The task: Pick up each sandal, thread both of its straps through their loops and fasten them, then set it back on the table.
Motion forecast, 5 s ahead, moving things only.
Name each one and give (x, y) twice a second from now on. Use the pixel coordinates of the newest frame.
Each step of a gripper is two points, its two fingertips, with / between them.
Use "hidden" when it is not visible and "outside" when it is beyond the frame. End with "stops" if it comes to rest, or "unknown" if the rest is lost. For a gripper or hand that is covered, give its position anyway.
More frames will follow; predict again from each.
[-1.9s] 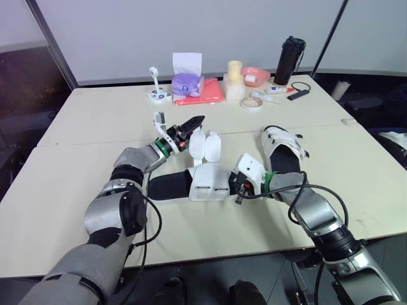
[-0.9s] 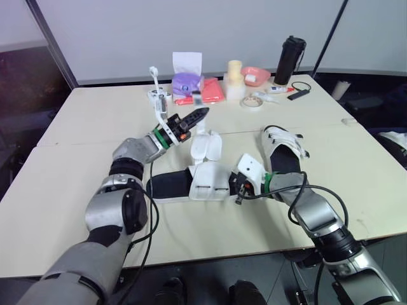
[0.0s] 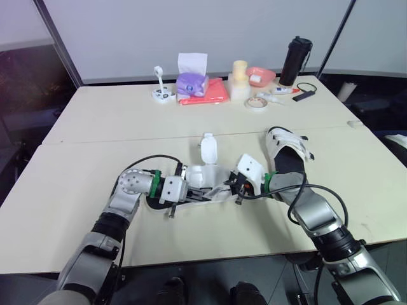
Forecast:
left gripper: (212, 200)/(212, 196) (211, 192)/(211, 189) (212, 187)/(209, 191) (210, 181)/(202, 203) (193, 180)/(189, 207) (178, 190)/(178, 215) (184, 216)/(185, 230) (198, 223)/(200, 226) (201, 229)/(203, 229) (202, 190)/(204, 189) (204, 170)/(206, 168)

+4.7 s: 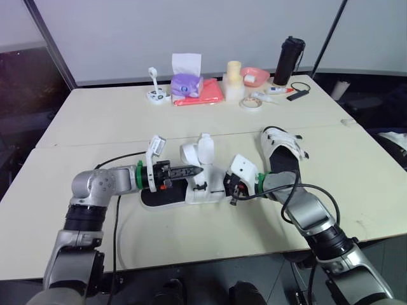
left gripper: (202, 171)/(204, 169) (205, 169)/(207, 167) (205, 170)/(207, 168) (201, 176)/(203, 175) (200, 180)/(202, 179) (202, 176)/(204, 175) (202, 174)/(204, 173) (203, 177)/(205, 176) (205, 176)/(207, 175) (203, 170)/(205, 169) (202, 169)/(204, 167)

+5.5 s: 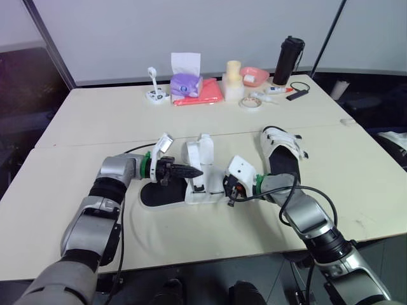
left gripper: (202, 173)/(204, 173) (202, 180)/(204, 180) (203, 187)/(205, 188) (203, 194)/(205, 195) (194, 192)/(196, 208) (192, 200)/(195, 223) (195, 207)/(200, 231) (202, 212)/(207, 226) (201, 231)/(202, 233) (193, 249)/(194, 252) (200, 227)/(201, 230)

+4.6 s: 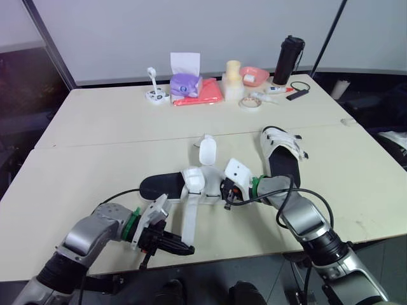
left gripper: (194, 249)/(195, 252) (202, 222)/(203, 224) (210, 195)/(212, 197) (212, 169)/(213, 170) (209, 156)/(211, 155) (210, 155)/(213, 153) (211, 155)/(216, 152) (186, 145)/(190, 138) (194, 154)/(198, 150) (197, 150)/(199, 147) (201, 142)/(203, 139)

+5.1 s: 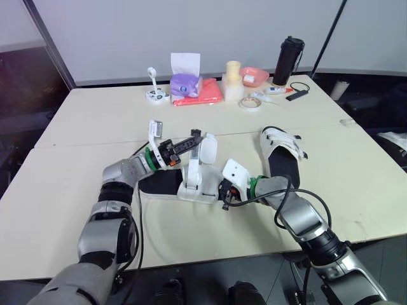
left gripper: (202, 140)/(203, 137) (201, 148)/(203, 146) (200, 156)/(202, 154) (198, 159)/(199, 157) (192, 155)/(194, 153) (190, 151)/(192, 148) (194, 147)/(197, 143) (193, 149)/(196, 144) (184, 158)/(188, 153) (177, 170)/(184, 176) (199, 163)/(203, 165)

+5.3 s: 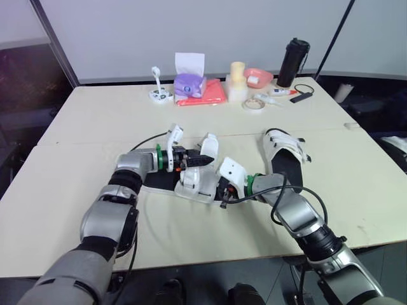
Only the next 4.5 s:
left gripper: (212, 159)/(215, 159) (215, 162)/(218, 161) (214, 163)/(217, 162) (219, 156)/(223, 154) (223, 140)/(229, 134) (222, 137)/(227, 132) (219, 136)/(221, 134) (216, 162)/(218, 162) (207, 178)/(208, 181) (197, 178)/(195, 198)

